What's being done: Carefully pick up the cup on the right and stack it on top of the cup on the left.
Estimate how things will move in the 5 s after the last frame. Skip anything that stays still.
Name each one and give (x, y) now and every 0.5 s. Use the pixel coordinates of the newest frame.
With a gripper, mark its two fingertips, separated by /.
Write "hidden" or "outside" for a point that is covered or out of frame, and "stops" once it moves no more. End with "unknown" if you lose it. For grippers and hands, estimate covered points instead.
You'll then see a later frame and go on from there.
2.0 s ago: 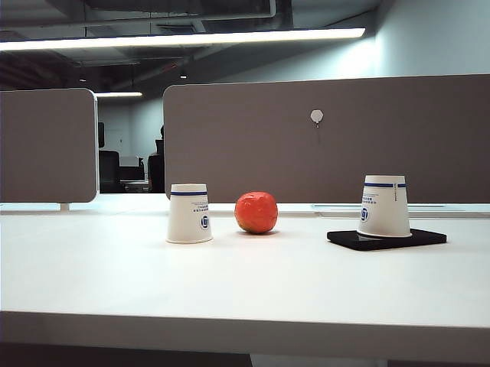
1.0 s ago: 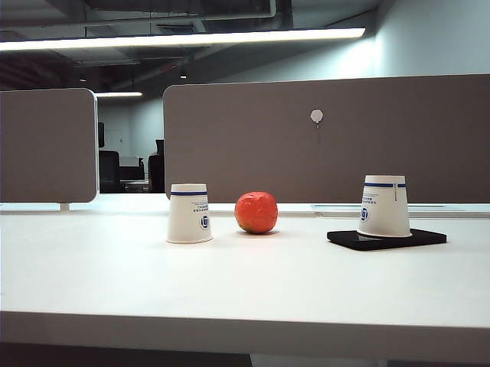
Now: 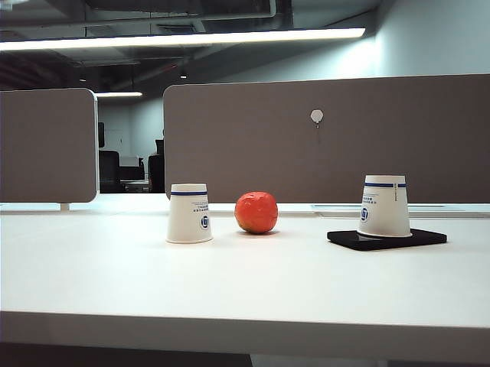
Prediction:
robot's right gripper: outside outside (392, 17)/(433, 8) (389, 91)/(444, 101) (385, 148)/(439, 150) (370, 163)/(419, 164) (364, 160)/(410, 153) (358, 174)/(403, 168) (359, 170)/(406, 166) (371, 160)/(419, 158) (367, 177)/(414, 176)

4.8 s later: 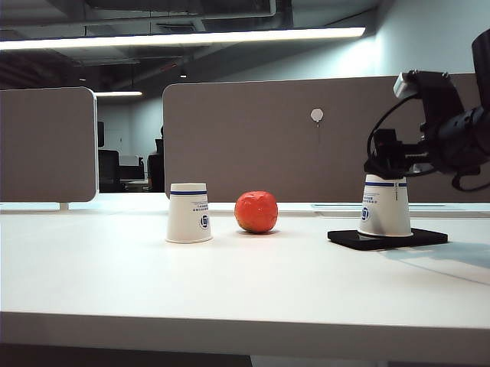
white paper cup with blue stripe: (385, 206) (385, 206) (385, 206) (387, 206) (387, 206) (389, 206) (390, 206) (390, 206) (388, 204) (374, 193) (355, 180)
robot's right gripper: (367, 170)/(414, 168) (362, 177)/(408, 176) (363, 190)/(408, 188) (363, 184)/(407, 182) (363, 186)/(403, 185) (367, 189)/(400, 188) (369, 189)/(399, 188) (370, 189)/(397, 188) (368, 189)/(398, 188) (366, 188)/(395, 187) (341, 161)/(368, 162)

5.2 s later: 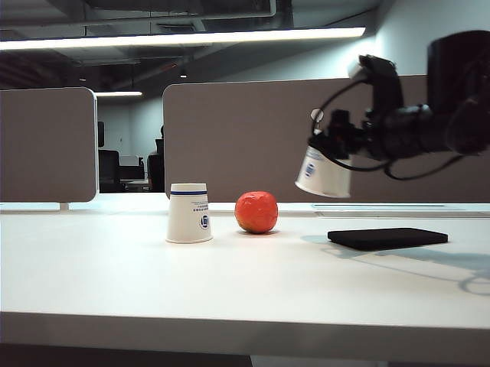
white paper cup with blue stripe: (327, 169) (277, 158) (227, 148) (197, 143) (191, 152) (191, 167) (192, 187) (193, 192) (194, 199) stops
robot's right gripper: (311, 144)/(336, 146) (241, 105)/(266, 110) (203, 116)/(228, 121) (181, 114)/(208, 118) (174, 129)/(201, 133) (174, 147)/(201, 150) (174, 166)/(201, 169) (176, 175)/(203, 177) (177, 183)/(204, 185) (170, 162)/(208, 167) (220, 101)/(255, 109)

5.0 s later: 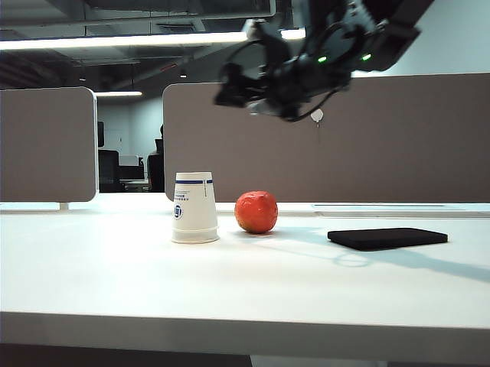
robot's right gripper: (214, 102)/(250, 110) (294, 109)/(311, 113) (332, 115)/(338, 116) (388, 90)/(388, 90) (485, 54)/(485, 54) outside outside outside outside outside outside

